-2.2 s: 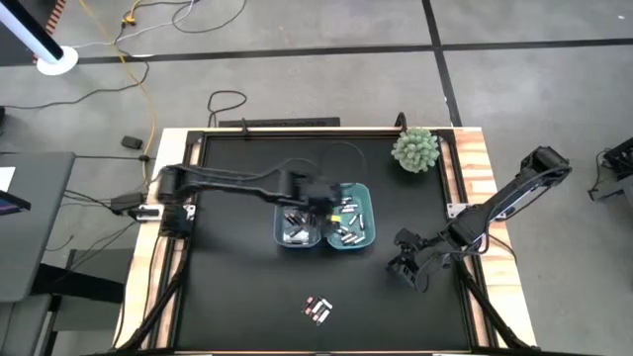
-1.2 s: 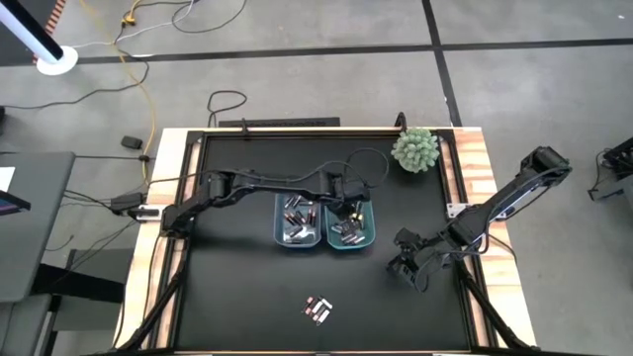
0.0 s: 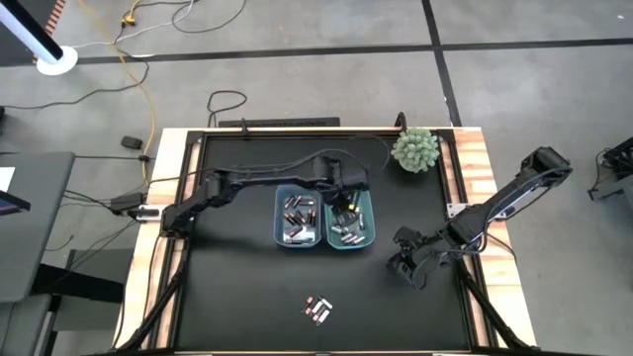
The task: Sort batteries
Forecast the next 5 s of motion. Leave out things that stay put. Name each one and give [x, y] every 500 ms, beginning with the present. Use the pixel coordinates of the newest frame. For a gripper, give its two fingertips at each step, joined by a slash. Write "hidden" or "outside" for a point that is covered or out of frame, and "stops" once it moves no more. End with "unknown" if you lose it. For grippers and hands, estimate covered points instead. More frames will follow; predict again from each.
left gripper: [342, 213]/[344, 205] [327, 260]/[332, 252] [295, 270]/[299, 262] [259, 261]/[263, 253] [249, 260]/[254, 253] [255, 267]/[260, 260] [253, 274]/[258, 267] [248, 278]/[254, 271] stops
right gripper: [387, 268]/[386, 265] [382, 274]/[380, 270] [367, 283]/[364, 278] [346, 283]/[343, 278] [341, 282]/[338, 276] [345, 285]/[342, 279] [337, 294]/[333, 287] [321, 304]/[317, 297] [321, 311]/[317, 300] [328, 316]/[326, 306] [331, 325]/[333, 308]

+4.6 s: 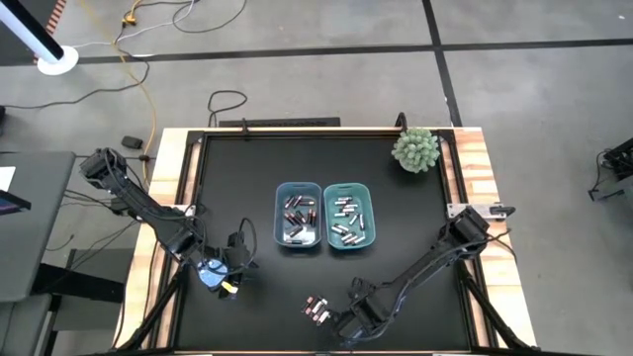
black and copper battery: [307, 304] [307, 304] [307, 304] [307, 304] [306, 303] [302, 300] [296, 295] [292, 292] stops
black and copper battery: [311, 308] [311, 308] [311, 308] [311, 308] [310, 307] [306, 303] [301, 298] stops
white battery: [316, 307] [316, 307] [316, 307] [316, 307] [316, 306] [311, 305] [306, 300] stops
white battery: [325, 303] [325, 303] [325, 303] hidden hidden hidden hidden hidden hidden [347, 275] [352, 267]
left gripper: [247, 279]/[253, 272] [248, 278]/[254, 271] [249, 278]/[255, 271] [249, 278]/[255, 271] [249, 278]/[255, 271] [249, 278]/[255, 271] [249, 278]/[255, 271] [251, 277]/[257, 270] [256, 272]/[261, 265] [267, 281]/[272, 274] [284, 296]/[290, 288]
right gripper: [329, 317]/[327, 308] [331, 327]/[334, 308] [324, 326]/[330, 305] [320, 323]/[327, 303] [318, 321]/[325, 303] [318, 317]/[324, 302] [318, 312]/[322, 302] [322, 311]/[326, 302] [333, 302]/[336, 292] [352, 280]/[353, 271] [353, 249]/[352, 240]

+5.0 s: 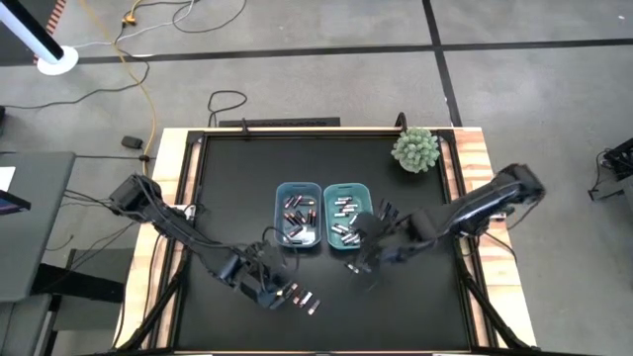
right gripper: [353, 249]/[352, 240] [351, 222]/[349, 215] [347, 224]/[346, 216] [345, 225]/[343, 216] [343, 224]/[341, 214] [382, 233]/[382, 222] [401, 259]/[402, 250] [401, 263]/[402, 254] [401, 266]/[402, 257] stops

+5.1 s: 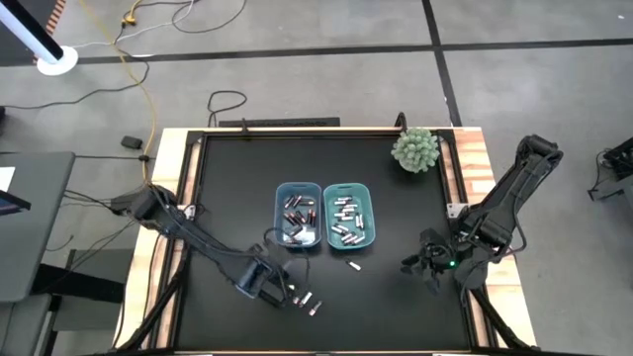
white battery: [353, 265] [353, 265] [353, 265] [353, 265] [353, 265] [353, 265] [353, 265] [353, 264] [358, 270] [363, 280] hidden
left gripper: [285, 293]/[291, 286] [298, 245]/[301, 238] [298, 240]/[301, 233] [299, 236]/[301, 228] [299, 237]/[302, 227] [300, 241]/[304, 230] [300, 243]/[304, 232] [300, 244]/[304, 233] [300, 245]/[304, 234] [298, 253]/[303, 242] [295, 272]/[301, 262]
right gripper: [400, 271]/[401, 262] [392, 263]/[394, 255] [386, 272]/[388, 264] [381, 280]/[384, 271] [377, 282]/[381, 271] [363, 280]/[370, 265] [354, 275]/[361, 261] [350, 269]/[356, 259] [355, 272]/[358, 267] [357, 272]/[358, 266] [349, 245]/[350, 239]

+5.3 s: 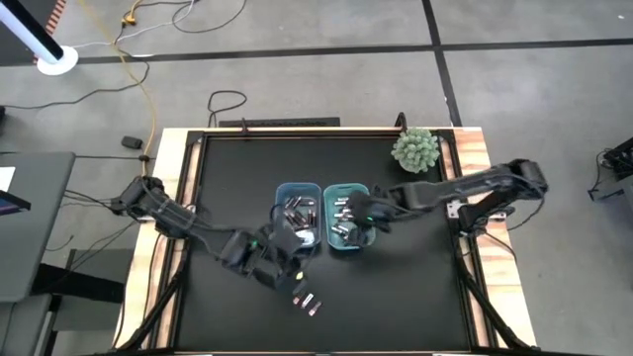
left gripper: [293, 283]/[300, 274] [285, 296]/[292, 286] [280, 304]/[288, 294] [281, 303]/[289, 293] [292, 302]/[300, 292] [295, 301]/[302, 292] [296, 301]/[302, 293] [294, 297]/[300, 290] [292, 292]/[297, 284] [290, 286]/[295, 279] [292, 269]/[296, 262]
right gripper: [344, 228]/[344, 222] [344, 225]/[344, 219] [343, 225]/[343, 216] [348, 224]/[348, 214] [374, 222]/[377, 210] [385, 233]/[390, 220] [392, 247]/[397, 234] [390, 260]/[396, 246] [384, 271]/[387, 258] [377, 282]/[379, 269] [372, 289]/[374, 276]

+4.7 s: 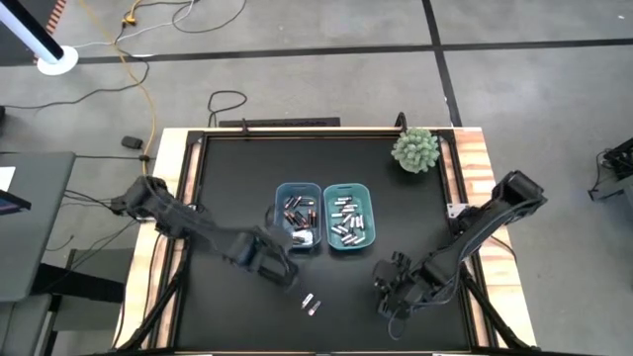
left gripper: [289, 284]/[294, 277] [294, 259]/[298, 252] [299, 234]/[301, 227] [302, 220]/[304, 213] [302, 220]/[305, 210] [302, 221]/[305, 210] [296, 223]/[299, 212] [271, 259]/[276, 249] [252, 283]/[258, 274] [244, 291]/[251, 282] [237, 299]/[244, 290]
right gripper: [374, 287]/[376, 274] [370, 290]/[373, 277] [367, 294]/[370, 281] [365, 296]/[368, 283] [366, 296]/[369, 283] [368, 295]/[371, 282] [366, 296]/[368, 283] [348, 296]/[348, 283] [330, 301]/[328, 287] [322, 306]/[323, 294] [314, 311]/[318, 300]

